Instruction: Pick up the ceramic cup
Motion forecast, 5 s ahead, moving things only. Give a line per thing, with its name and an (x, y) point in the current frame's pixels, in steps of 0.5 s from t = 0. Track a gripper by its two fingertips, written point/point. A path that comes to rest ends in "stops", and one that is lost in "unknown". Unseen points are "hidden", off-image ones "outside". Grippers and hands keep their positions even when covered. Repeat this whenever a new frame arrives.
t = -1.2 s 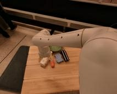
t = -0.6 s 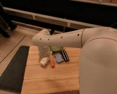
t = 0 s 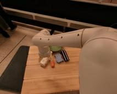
robot's right gripper: (41, 62)/(52, 61) (41, 62)/(52, 61) (41, 62)/(52, 61) (42, 51)/(53, 47) (42, 44)/(52, 39) (43, 44)/(53, 39) (41, 40)/(49, 35) (42, 42)/(49, 38) (42, 42)/(49, 38) (42, 43)/(49, 38) (41, 42)/(47, 38)

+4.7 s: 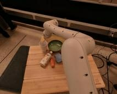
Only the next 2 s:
translucent plastic cup: (44, 47) (44, 47) (44, 46) (43, 45) (42, 44)
robot's right gripper: (41, 43)/(48, 38) (40, 42)/(47, 37) (41, 45)/(47, 41) (43, 44)/(46, 42) (44, 42)/(44, 42)

